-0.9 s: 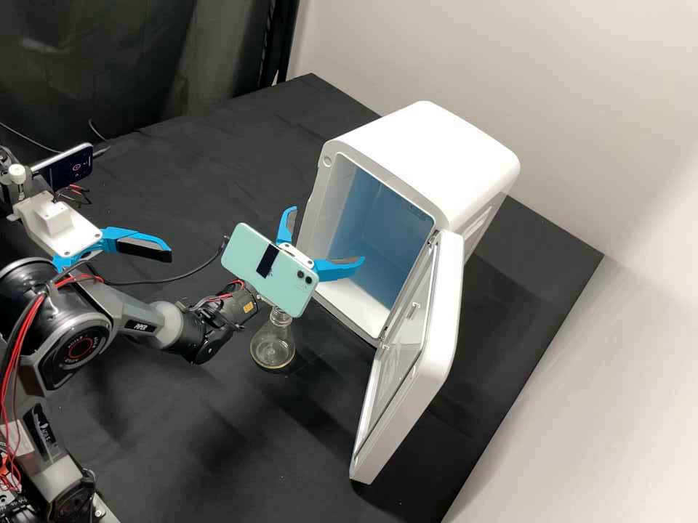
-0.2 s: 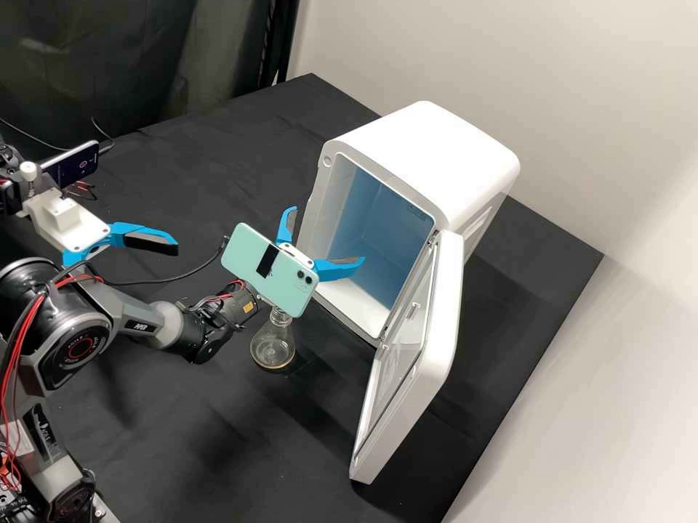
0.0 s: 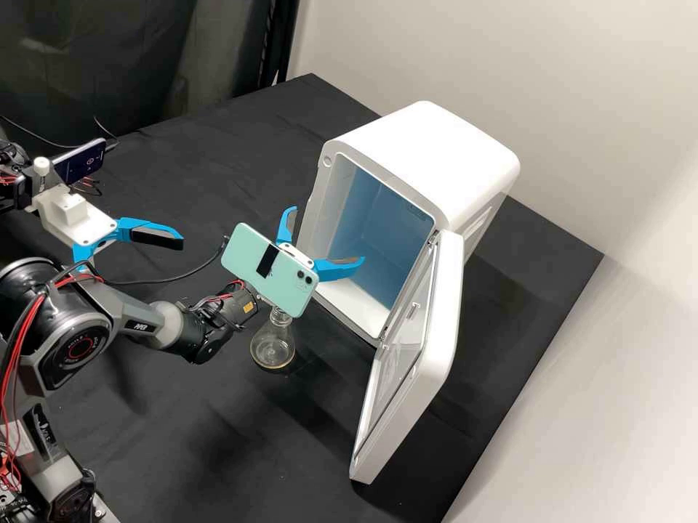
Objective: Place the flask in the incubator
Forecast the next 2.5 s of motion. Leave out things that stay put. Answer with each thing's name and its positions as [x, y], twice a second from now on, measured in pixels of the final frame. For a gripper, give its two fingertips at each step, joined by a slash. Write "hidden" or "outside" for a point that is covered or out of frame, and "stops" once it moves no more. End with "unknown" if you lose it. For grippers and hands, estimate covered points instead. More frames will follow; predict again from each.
left gripper: [183, 247]/[94, 290] [183, 232]/[102, 277] [178, 227]/[101, 273] [173, 243]/[94, 285] [190, 236]/[131, 281] [197, 219]/[147, 263]

